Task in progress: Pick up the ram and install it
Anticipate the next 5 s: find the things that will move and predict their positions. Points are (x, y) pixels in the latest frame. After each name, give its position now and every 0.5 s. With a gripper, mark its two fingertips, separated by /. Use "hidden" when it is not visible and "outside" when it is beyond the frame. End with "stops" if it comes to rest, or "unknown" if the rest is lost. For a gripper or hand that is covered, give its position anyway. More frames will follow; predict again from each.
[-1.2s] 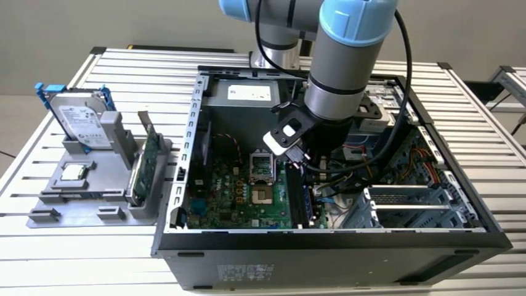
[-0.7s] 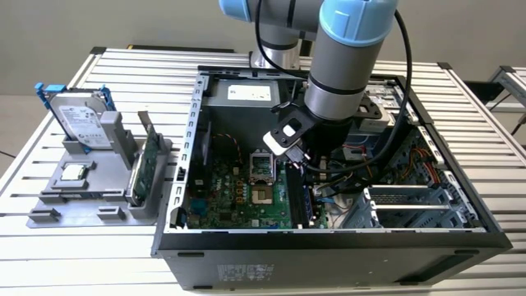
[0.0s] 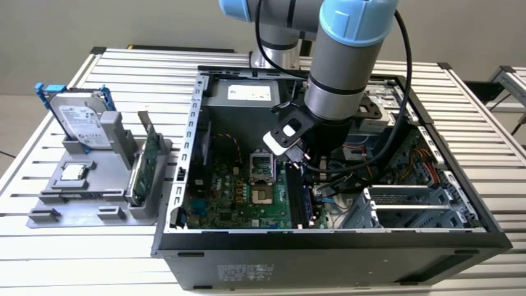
gripper: (307, 184)/(307, 184) (307, 184)/(307, 184) (307, 184)/(307, 184) (308, 183)/(308, 183) (309, 181)/(309, 181) (309, 179)/(309, 179) (310, 177)/(310, 177) (310, 175)/(310, 175) (311, 174)/(311, 174) stops

